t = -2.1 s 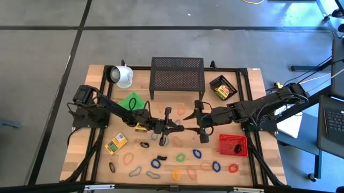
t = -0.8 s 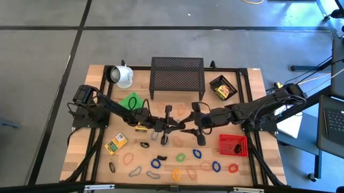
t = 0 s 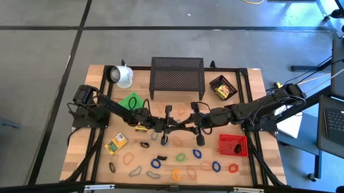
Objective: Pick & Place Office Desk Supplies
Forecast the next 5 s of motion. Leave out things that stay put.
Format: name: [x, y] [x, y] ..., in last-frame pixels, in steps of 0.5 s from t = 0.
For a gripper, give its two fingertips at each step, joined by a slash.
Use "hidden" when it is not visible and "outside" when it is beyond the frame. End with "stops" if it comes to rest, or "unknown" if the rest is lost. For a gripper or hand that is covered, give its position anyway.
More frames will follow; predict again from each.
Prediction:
black hair tie: [182, 126] [180, 125] [196, 120] hidden hidden hidden hidden hidden hidden hidden hidden
robot's left gripper: [185, 128]/[185, 128] [185, 127]/[184, 130] [185, 115]/[186, 121] [184, 110]/[186, 116] [185, 107]/[186, 113] [185, 108]/[186, 113] [186, 114]/[186, 120] [175, 122]/[175, 128] [154, 137]/[153, 142] stops
robot's right gripper: [179, 129]/[178, 125] [178, 127]/[178, 126] [193, 118]/[193, 118] [218, 134]/[218, 134] [224, 144]/[224, 143] [226, 146]/[226, 145] [226, 150]/[229, 144] [235, 150]/[237, 144] [237, 149]/[238, 144] stops

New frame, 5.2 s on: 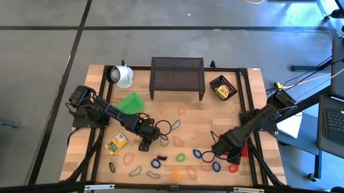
gray rubber band: hidden hidden hidden [178, 139] [179, 138] [180, 137] [181, 135] [182, 133] [183, 130] [199, 126] [208, 124]
robot's left gripper: [153, 136]/[152, 141] [154, 138]/[154, 138] [172, 136]/[172, 136] [181, 142]/[181, 142] [183, 141]/[183, 141] [184, 140]/[184, 140] [184, 139]/[184, 139] [184, 139]/[184, 139] [186, 131]/[185, 133] [185, 126]/[185, 131] [185, 126]/[185, 131]
robot's right gripper: [240, 153]/[241, 147] [240, 153]/[241, 147] [206, 143]/[207, 138] [187, 141]/[187, 134] [183, 140]/[183, 130] [180, 140]/[179, 128] [178, 136]/[178, 125] [178, 132]/[178, 128] [178, 131]/[178, 131] [199, 119]/[199, 119] [220, 127]/[220, 127]

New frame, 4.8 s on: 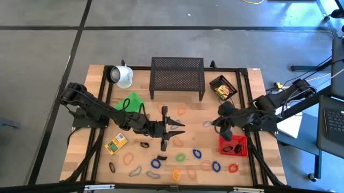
robot's left gripper: [185, 126]/[185, 131] [185, 126]/[185, 131] [185, 126]/[185, 131] [185, 126]/[185, 131] [185, 126]/[185, 131] [185, 126]/[185, 131] [185, 133]/[184, 138] [184, 135]/[183, 139] [164, 130]/[164, 136] [162, 133]/[163, 138] [163, 134]/[163, 136]
robot's right gripper: [212, 125]/[212, 124] [223, 134]/[223, 134] [226, 139]/[226, 139] [232, 145]/[232, 145] [233, 147]/[234, 145] [232, 149]/[235, 143] [222, 147]/[224, 140] [202, 148]/[203, 140] [199, 144]/[201, 137] [202, 150]/[203, 142] [201, 150]/[202, 143]

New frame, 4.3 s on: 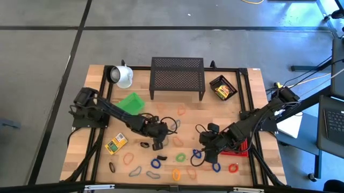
gray rubber band: [164, 140] [164, 140] [164, 140] [166, 142] [171, 146] [178, 155] [180, 155] [178, 151] [174, 144] [170, 138] [172, 133]
robot's left gripper: [163, 132]/[164, 138] [163, 133]/[163, 137] [163, 135]/[163, 135] [166, 131]/[166, 131] [175, 146]/[175, 146] [183, 154]/[183, 154] [188, 154]/[187, 154] [171, 138]/[171, 138] [170, 135]/[170, 135] [171, 135]/[171, 135] [175, 135]/[175, 135]
robot's right gripper: [202, 149]/[203, 142] [202, 150]/[203, 142] [201, 150]/[202, 143] [201, 150]/[202, 143] [201, 151]/[201, 143] [201, 151]/[201, 143] [200, 151]/[201, 143] [200, 151]/[201, 144] [200, 155]/[202, 148] [194, 147]/[195, 140] [181, 131]/[184, 124]

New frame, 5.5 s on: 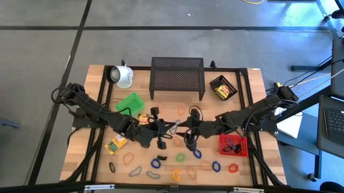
robot's left gripper: [175, 123]/[175, 123] [175, 121]/[175, 121] [175, 121]/[176, 121] [176, 122]/[176, 124] [163, 123]/[164, 129] [152, 123]/[153, 129] [138, 130]/[139, 135] [138, 128]/[138, 133] [140, 129]/[140, 133] [140, 129]/[140, 130] [144, 130]/[144, 130]
robot's right gripper: [176, 133]/[177, 126] [173, 129]/[175, 121] [173, 125]/[174, 120] [175, 126]/[175, 126] [203, 131]/[203, 131] [226, 145]/[226, 145] [234, 146]/[235, 144] [234, 150]/[238, 144] [234, 150]/[238, 144] [233, 150]/[238, 144] [222, 149]/[224, 143]

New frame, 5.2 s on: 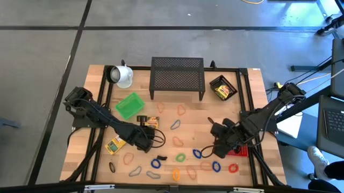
yellow snack packet: [151, 122] [166, 136] [175, 138] [180, 139] [182, 140] [184, 140] [185, 140] [189, 128] [221, 91] hidden [224, 93]
robot's left gripper: [150, 130]/[150, 130] [164, 132]/[164, 132] [174, 136]/[174, 136] [171, 140]/[171, 140] [179, 136]/[179, 137] [180, 137]/[180, 137] [180, 137]/[180, 138] [180, 132]/[180, 137] [175, 123]/[176, 129] [174, 117]/[175, 123] [160, 120]/[162, 125]
robot's right gripper: [213, 143]/[215, 137] [196, 141]/[197, 131] [185, 137]/[186, 125] [188, 146]/[187, 135] [183, 146]/[183, 134] [184, 143]/[184, 137] [184, 140]/[184, 139] [192, 128]/[192, 127] [223, 103]/[224, 102] [231, 86]/[232, 85] [225, 85]/[226, 84]

